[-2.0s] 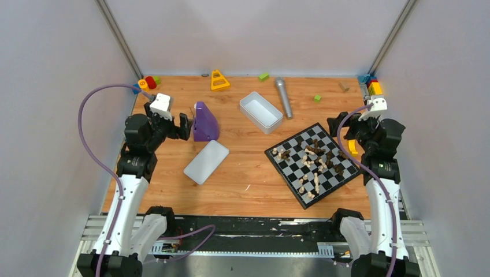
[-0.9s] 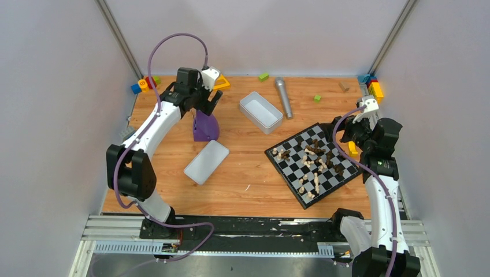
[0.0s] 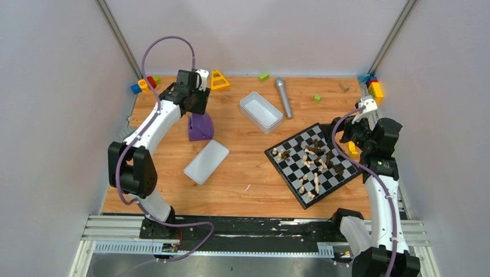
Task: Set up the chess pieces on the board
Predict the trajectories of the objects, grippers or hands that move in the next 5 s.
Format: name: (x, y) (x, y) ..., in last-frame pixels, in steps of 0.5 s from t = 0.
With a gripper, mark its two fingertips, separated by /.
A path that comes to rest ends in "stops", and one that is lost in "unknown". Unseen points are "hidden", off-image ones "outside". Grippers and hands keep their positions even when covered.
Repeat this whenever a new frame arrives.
purple metronome: (200, 122) (177, 111) stops
flat silver lid: (207, 161) (207, 161) (207, 161) (204, 162) (191, 164) (177, 166) stops
open silver tin: (261, 112) (261, 112) (261, 112) (261, 112) (261, 112) (261, 112) (261, 112) (261, 112) (260, 112) (249, 112) (238, 112)
robot's left gripper: (192, 106)/(203, 109) (170, 91)/(181, 92) (157, 98)/(180, 100) (189, 148)/(202, 157) (192, 158)/(194, 160) (166, 166)/(166, 166) (159, 140)/(178, 150) (170, 132)/(188, 141) stops
robot's right gripper: (320, 124)/(341, 118) (319, 125)/(340, 118) (319, 125)/(339, 118) (316, 126)/(337, 118) (315, 128)/(335, 119) (314, 131)/(334, 122) (290, 127)/(308, 116) (258, 124)/(268, 112) (251, 118)/(252, 116) (234, 118)/(234, 117) (228, 116)/(230, 107)

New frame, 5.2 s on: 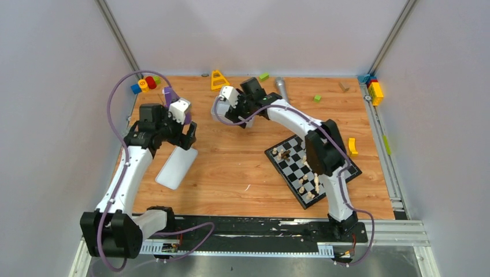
chessboard: (313, 165) (313, 165) (313, 165) (313, 166) (293, 176) (284, 181) (279, 183) (276, 184) (267, 179) (248, 174) (243, 172)
curved yellow block: (353, 146) (353, 146) (353, 146) (353, 146) (326, 139) (315, 136) (311, 136) (309, 135) hidden hidden hidden
tall cream chess piece: (316, 182) (316, 182) (316, 182) (316, 182) (302, 192) (297, 197) (294, 199) (296, 200) (290, 193) (273, 183) (267, 180)
robot's left gripper: (178, 129)/(196, 139) (211, 132)/(224, 146) (211, 130)/(224, 145) (208, 133)/(221, 148) (192, 138)/(208, 153) (184, 139)/(201, 154) (186, 140)/(203, 154) (191, 138)/(206, 154) (191, 135)/(206, 151) (193, 139)/(206, 156) (218, 145)/(225, 162)
robot's right gripper: (236, 122)/(243, 107) (310, 108)/(326, 101) (343, 133)/(356, 131) (340, 145)/(351, 143) (312, 143)/(321, 138) (272, 137)/(282, 129) (306, 142)/(320, 132) (323, 186)/(334, 175) (315, 176)/(324, 165) (286, 163)/(293, 152) (284, 147)/(293, 137)

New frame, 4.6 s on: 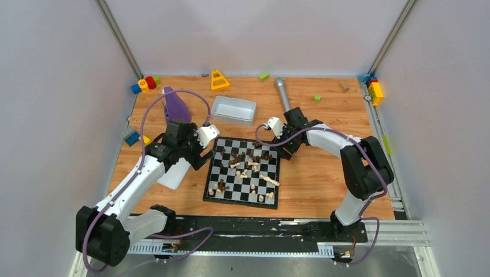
robot's left gripper: (194, 143)/(206, 160) (228, 148)/(233, 165) (239, 163)/(241, 176) (240, 174)/(240, 176) (242, 185)/(242, 186) (244, 191)/(244, 192) (243, 179)/(243, 180) (242, 169)/(242, 171) stops
robot's right gripper: (282, 157)/(289, 145) (288, 148)/(298, 138) (296, 150)/(307, 141) (296, 152)/(306, 144) (296, 155)/(306, 147) (297, 156)/(306, 148) (296, 157)/(306, 150) (276, 151)/(281, 143) (253, 162)/(255, 155) (247, 169)/(248, 163) (248, 169)/(249, 167)

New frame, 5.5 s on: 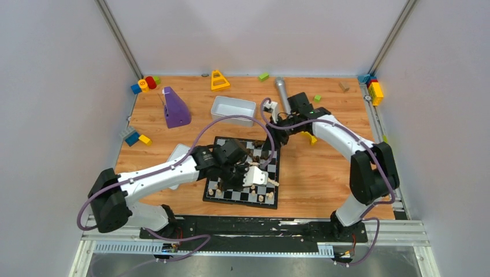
tall cream chess piece: (267, 180) hidden hidden hidden hidden (267, 180) (266, 178) (263, 169) (255, 161) (253, 159) hidden
robot's left gripper: (243, 188)/(243, 189) (245, 197)/(245, 198) (246, 196)/(246, 197) (246, 196)/(246, 197) (245, 184)/(244, 198) (236, 162)/(238, 181) (229, 157)/(233, 174) (224, 144)/(231, 159) (239, 146)/(241, 156) (249, 153)/(249, 159) (249, 157)/(249, 158)
robot's right gripper: (263, 149)/(265, 145) (281, 147)/(284, 143) (281, 147)/(285, 143) (281, 149)/(285, 144) (279, 171)/(285, 162) (272, 183)/(276, 174) (271, 182)/(272, 179) (272, 176)/(273, 174) (260, 163)/(260, 160) stops

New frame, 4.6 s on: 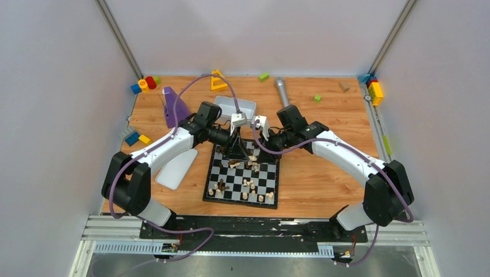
tall cream chess piece: (252, 158) hidden hidden hidden hidden hidden hidden hidden hidden hidden (233, 186)
robot's left gripper: (249, 155)/(249, 160) (249, 157)/(249, 158) (228, 163)/(228, 164) (227, 175)/(227, 176) (231, 180)/(231, 181) (233, 182)/(234, 183) (233, 185)/(233, 186) (233, 181)/(234, 191) (227, 179)/(228, 191) (226, 180)/(226, 189) (226, 181)/(227, 183)
robot's right gripper: (257, 161)/(258, 159) (259, 159)/(260, 157) (276, 157)/(277, 155) (278, 160)/(279, 158) stops

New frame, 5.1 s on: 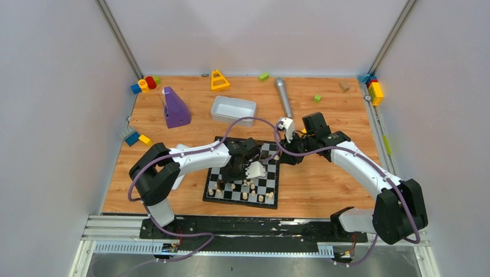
robot's left gripper: (227, 180)/(227, 182) (229, 173)/(229, 174) (233, 158)/(233, 159) (227, 150)/(231, 160) (218, 161)/(222, 172) (220, 174)/(224, 186) (221, 176)/(224, 186) (223, 179)/(224, 182) (225, 177)/(227, 182) (222, 173)/(226, 186) (222, 178)/(225, 187)

